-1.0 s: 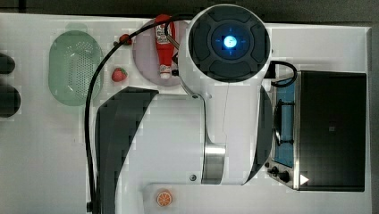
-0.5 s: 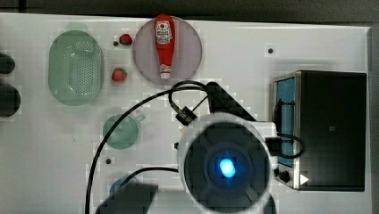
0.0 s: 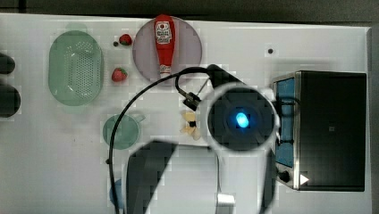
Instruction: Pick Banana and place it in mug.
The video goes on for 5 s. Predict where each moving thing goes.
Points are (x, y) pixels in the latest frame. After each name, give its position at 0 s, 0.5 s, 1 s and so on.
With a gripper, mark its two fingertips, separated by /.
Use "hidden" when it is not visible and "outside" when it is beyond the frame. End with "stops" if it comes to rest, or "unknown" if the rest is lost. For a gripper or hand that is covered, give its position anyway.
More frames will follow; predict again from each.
peeled yellow banana: (193, 125) hidden hidden hidden hidden (198, 115) (204, 117) hidden hidden hidden hidden
gripper: (229, 127)/(198, 107) (221, 117)/(191, 115) (212, 113)/(187, 119) (208, 122)/(186, 129) (202, 130)/(193, 133) (207, 123)/(198, 126) (222, 116)/(210, 118) (177, 122)/(162, 123) (110, 135)/(98, 134) (108, 136)/(97, 133) (133, 139)/(112, 131)

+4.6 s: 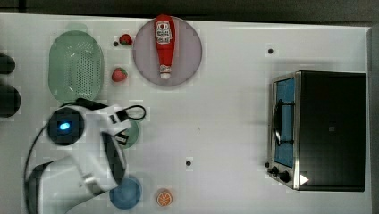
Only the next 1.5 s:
gripper: (117, 137)/(103, 132) (131, 136)/(106, 127) (138, 132)/(111, 121) (186, 120)/(156, 97)

